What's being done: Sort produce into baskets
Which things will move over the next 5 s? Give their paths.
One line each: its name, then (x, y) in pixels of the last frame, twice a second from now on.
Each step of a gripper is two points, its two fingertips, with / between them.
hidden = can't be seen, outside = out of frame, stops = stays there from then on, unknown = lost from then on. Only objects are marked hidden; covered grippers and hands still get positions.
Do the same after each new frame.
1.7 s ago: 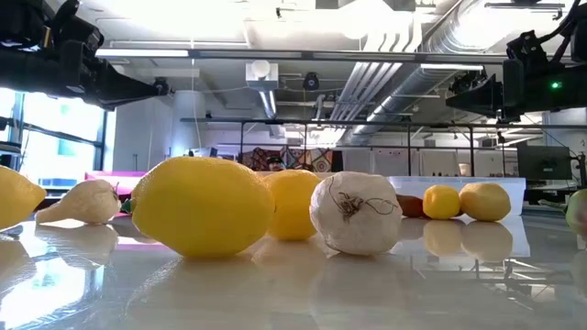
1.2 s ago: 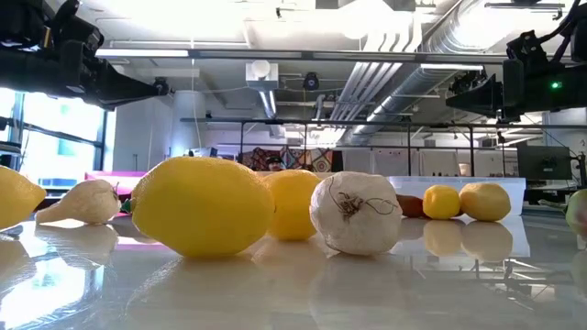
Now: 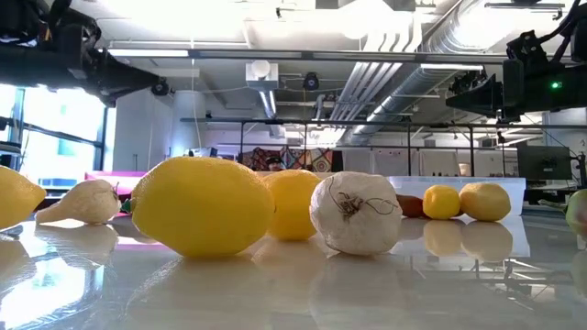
red chili pepper: (160, 218) (160, 218) (160, 218) (160, 218) (160, 218) (160, 218) (160, 218) (160, 218) (160, 218) (158, 216) (158, 192)
robot's left gripper: (160, 78)/(160, 78) (159, 65)/(159, 65) (158, 61)/(158, 61) (168, 66)/(168, 66) (199, 57)/(199, 57) (220, 78)/(220, 78) (203, 99)/(202, 99) (165, 144)/(160, 143) (171, 174)/(161, 176) (166, 200)/(152, 205) (165, 194)/(158, 196)

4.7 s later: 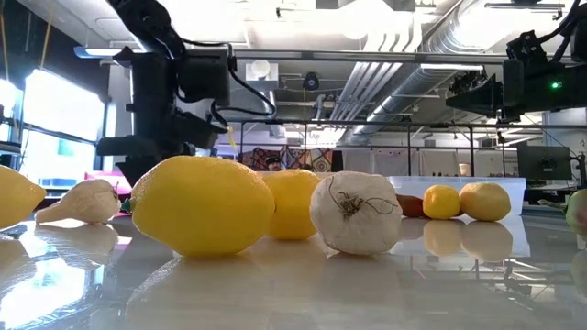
red chili pepper: (158, 214) (161, 176) (170, 145) (165, 159) hidden hidden hidden hidden hidden hidden hidden
robot's left gripper: (163, 205)/(151, 210) (176, 168)/(169, 170) (187, 143)/(183, 146) (180, 164)/(178, 167) (177, 181)/(175, 185) (180, 178)/(178, 185) (198, 165)/(201, 169) (239, 131)/(242, 132) (251, 110)/(252, 109) (239, 109)/(239, 109) (233, 114)/(233, 114)
robot's right gripper: (447, 104)/(447, 104) (447, 104)/(447, 104) (447, 104)/(447, 104) (447, 104)/(447, 104) (447, 104)/(447, 104) (447, 104)/(447, 104) (447, 104)/(447, 104) (447, 104)/(447, 104) (447, 104)/(447, 104) (447, 102)/(447, 102) (448, 85)/(448, 85)

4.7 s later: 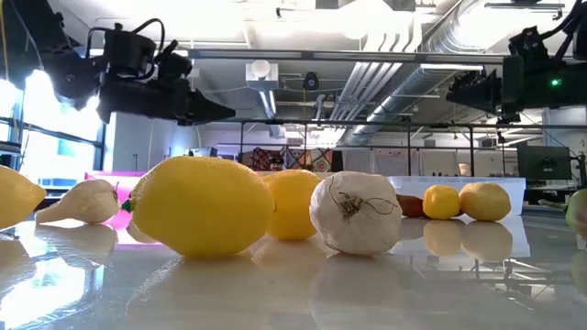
orange-red chili pepper: (422, 207) (422, 207) (422, 207) (422, 207) (422, 207) (422, 207) (423, 206) (419, 176) (383, 126) (357, 97) (339, 77)
robot's left gripper: (235, 114)/(235, 114) (233, 114)/(233, 114) (233, 112)/(233, 112) (233, 113)/(233, 113) (233, 113)/(233, 113) (233, 113)/(233, 113) (233, 115)/(233, 115) (233, 115)/(233, 115) (234, 118)/(234, 117) (255, 83)/(255, 83) (275, 63)/(275, 62)
robot's right gripper: (447, 98)/(447, 98) (445, 85)/(445, 85) (428, 123)/(430, 128) (415, 146)/(417, 150) (394, 169)/(394, 170) (399, 207)/(395, 199) (402, 212)/(399, 207) (396, 178)/(394, 175) (359, 114)/(360, 114) (334, 41)/(337, 45) (319, 26)/(320, 33)

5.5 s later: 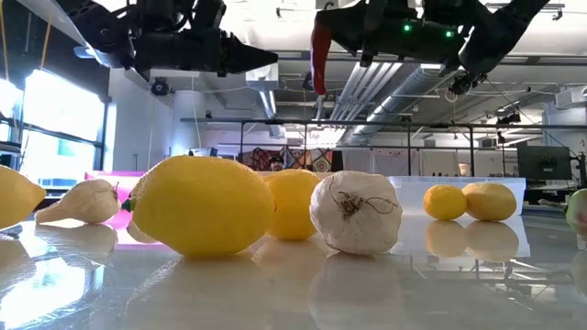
orange-red chili pepper: (320, 55) (320, 53) (319, 50) (320, 48) (321, 47) (319, 62) (285, 90) (218, 128) hidden hidden hidden
robot's left gripper: (277, 58)/(278, 58) (303, 55)/(306, 54) (315, 51)/(319, 49) (317, 50)/(320, 48) (319, 48)/(322, 47) (315, 68)/(317, 67) (277, 92)/(278, 93) (197, 126)/(198, 130) (176, 163)/(176, 167) (167, 179)/(169, 184) (169, 172)/(170, 181)
robot's right gripper: (317, 18)/(318, 26) (316, 14)/(317, 22) (316, 13)/(317, 20) (316, 10)/(317, 18) (316, 9)/(318, 18) (315, 12)/(320, 26) (322, 28)/(330, 35) (328, 47)/(337, 50) (328, 49)/(337, 52) (328, 51)/(336, 54) (328, 55)/(336, 57)

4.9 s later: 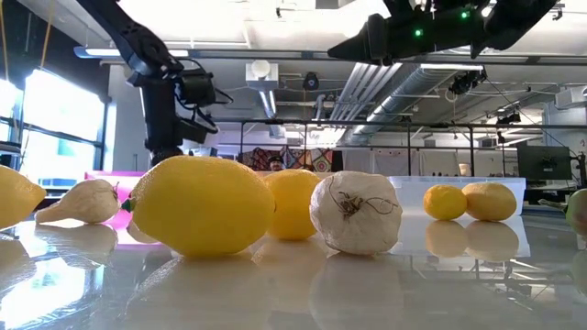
robot's left gripper: (167, 173)/(169, 183) (187, 158)/(189, 164) (208, 152)/(209, 154) (228, 148)/(228, 149) (240, 138)/(240, 138) (245, 134)/(245, 134) stops
robot's right gripper: (328, 53)/(336, 56) (330, 63)/(339, 66) (331, 67)/(340, 70) (331, 68)/(340, 70) (335, 76)/(336, 76) (362, 115)/(363, 116) (449, 114)/(451, 129) (518, 158)/(512, 171) (544, 196)/(533, 207) (542, 221)/(540, 222) (559, 187)/(556, 191)

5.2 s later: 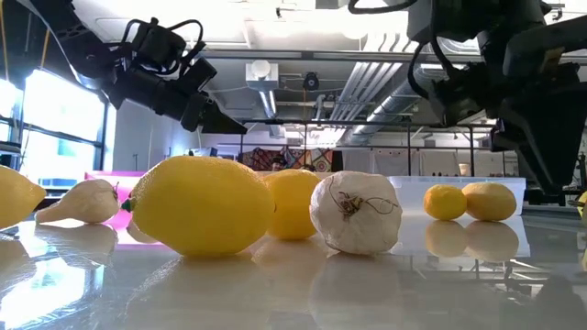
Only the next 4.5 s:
robot's right gripper: (563, 188)/(556, 195) (566, 196)/(555, 204) (572, 196)/(560, 205) (572, 196)/(560, 205) outside/(585, 225) (584, 206)/(582, 207) (555, 180)/(538, 182) (577, 185)/(510, 178) outside/(508, 165) outside/(540, 211)

